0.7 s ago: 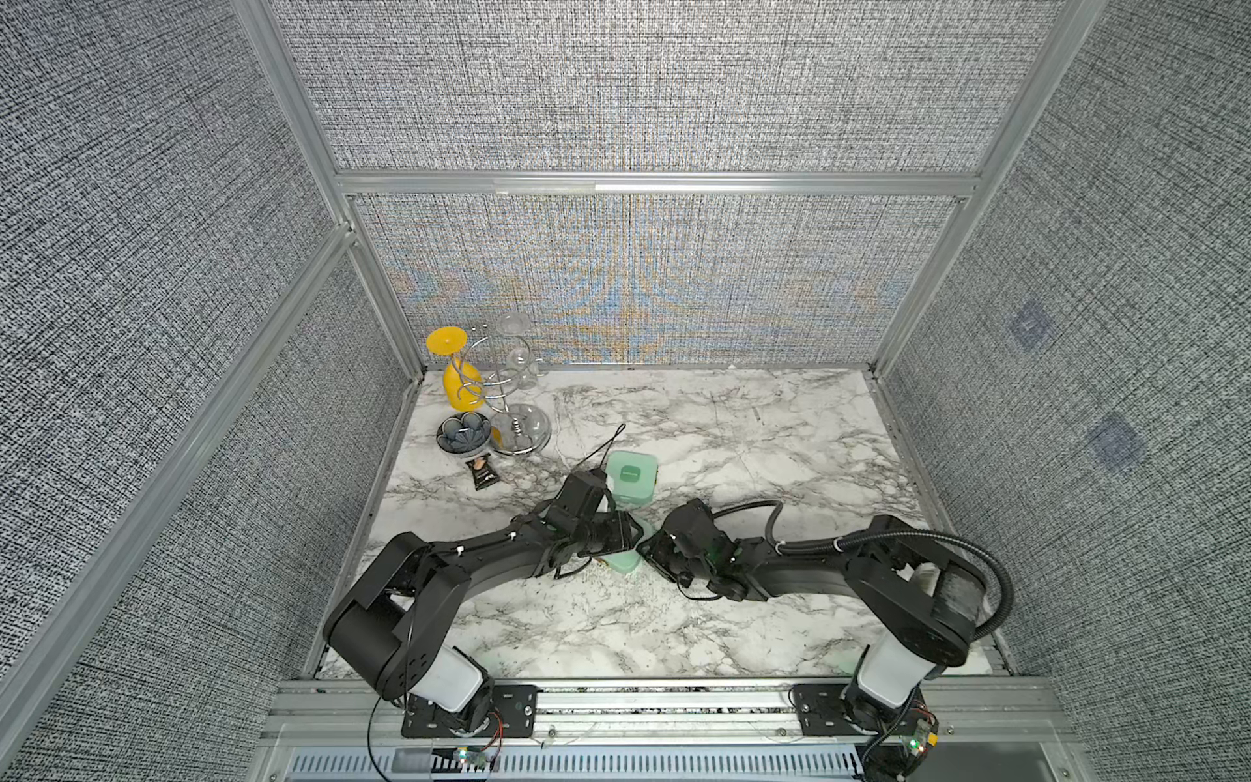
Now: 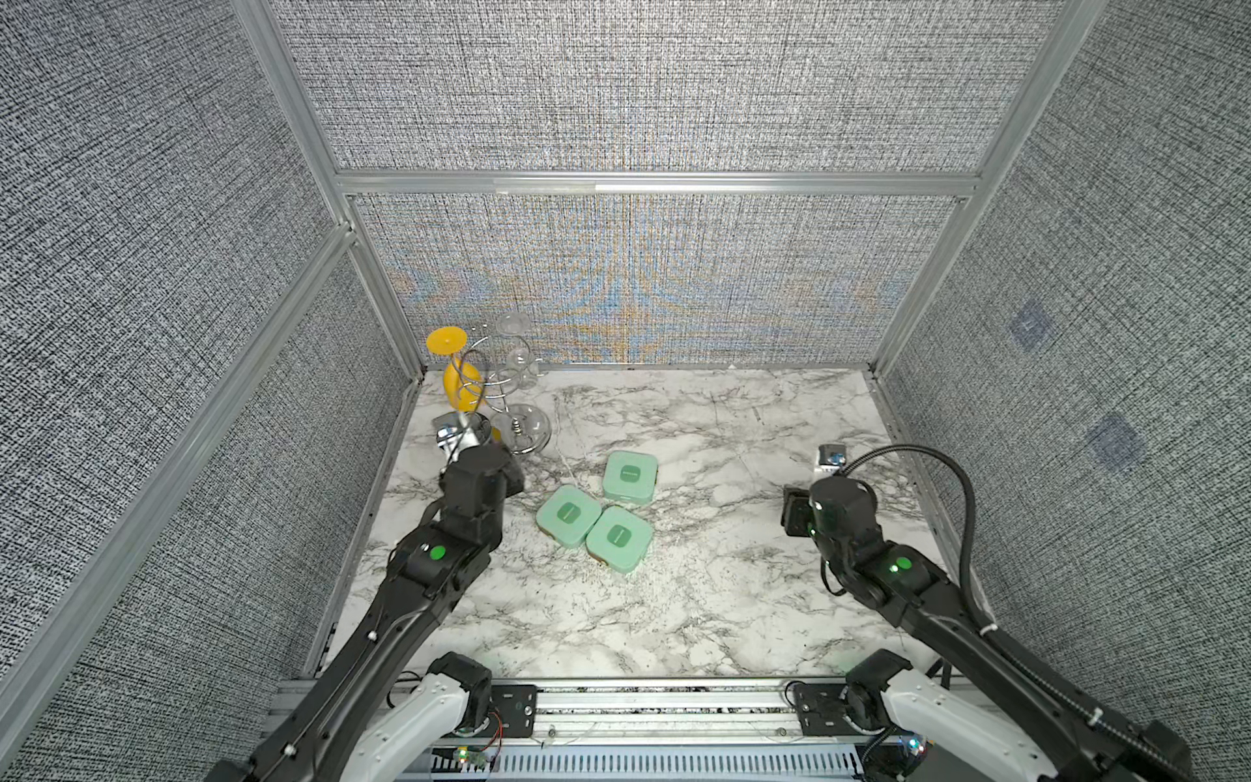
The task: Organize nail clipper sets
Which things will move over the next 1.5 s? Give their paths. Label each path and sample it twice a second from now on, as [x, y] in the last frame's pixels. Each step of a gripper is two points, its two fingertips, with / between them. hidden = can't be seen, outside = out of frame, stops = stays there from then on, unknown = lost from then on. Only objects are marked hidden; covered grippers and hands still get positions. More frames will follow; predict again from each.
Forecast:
robot's left gripper: [470, 457]/[502, 445] [419, 517]/[451, 503] [448, 476]/[482, 469] [447, 476]/[496, 468]
robot's right gripper: [786, 488]/[820, 490] [815, 512]/[852, 517] [799, 474]/[836, 476] [787, 470]/[834, 470]

